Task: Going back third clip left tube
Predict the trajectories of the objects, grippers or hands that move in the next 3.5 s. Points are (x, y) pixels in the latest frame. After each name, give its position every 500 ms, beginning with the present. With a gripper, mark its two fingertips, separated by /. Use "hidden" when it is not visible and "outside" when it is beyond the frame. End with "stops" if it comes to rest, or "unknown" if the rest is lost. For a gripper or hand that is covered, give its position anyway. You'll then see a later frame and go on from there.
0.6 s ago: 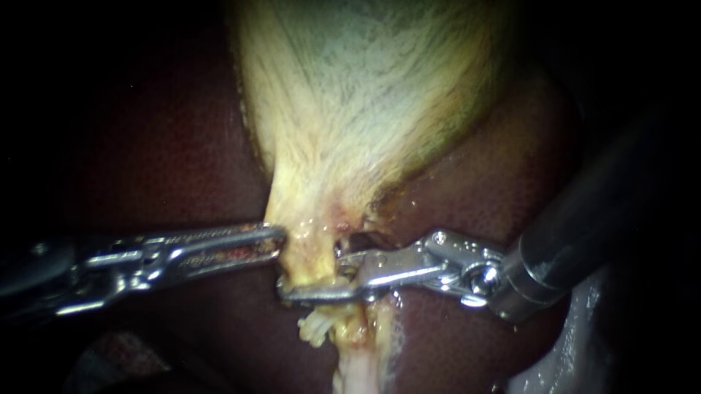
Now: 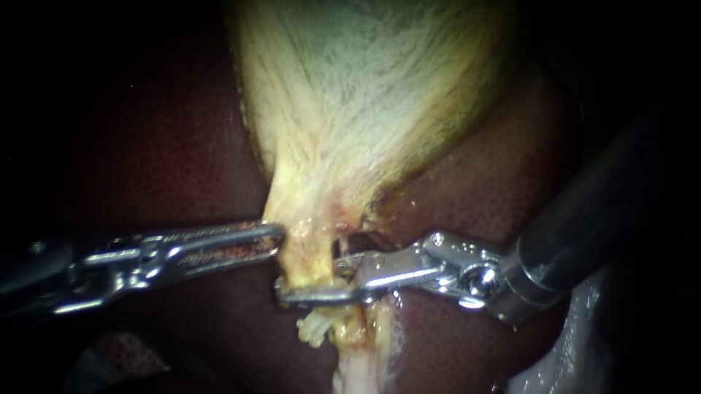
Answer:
white surgical clip: (310, 288) (311, 284) (311, 281) (313, 284) (315, 283) (326, 278) (338, 273) (345, 270)
white surgical clip: (315, 321) (316, 319) (317, 318) (320, 317) (320, 317) (324, 313) (329, 310) (332, 308)
white surgical clip: (322, 329) (323, 328) (324, 327) (326, 326) (326, 326) (331, 322) (336, 319) (338, 317)
left gripper: (284, 229)/(278, 247) (282, 231)/(276, 249) (280, 232)/(275, 250) (280, 232)/(275, 249) (283, 230)/(279, 248) (302, 226)/(297, 243) (321, 221)/(316, 238) (333, 219)/(328, 235)
right gripper: (279, 281)/(278, 298) (299, 268)/(287, 313) (318, 259)/(304, 326) (345, 257)/(354, 322) (397, 228)/(405, 296) (403, 223)/(411, 291) (409, 218)/(417, 287) (413, 216)/(421, 285)

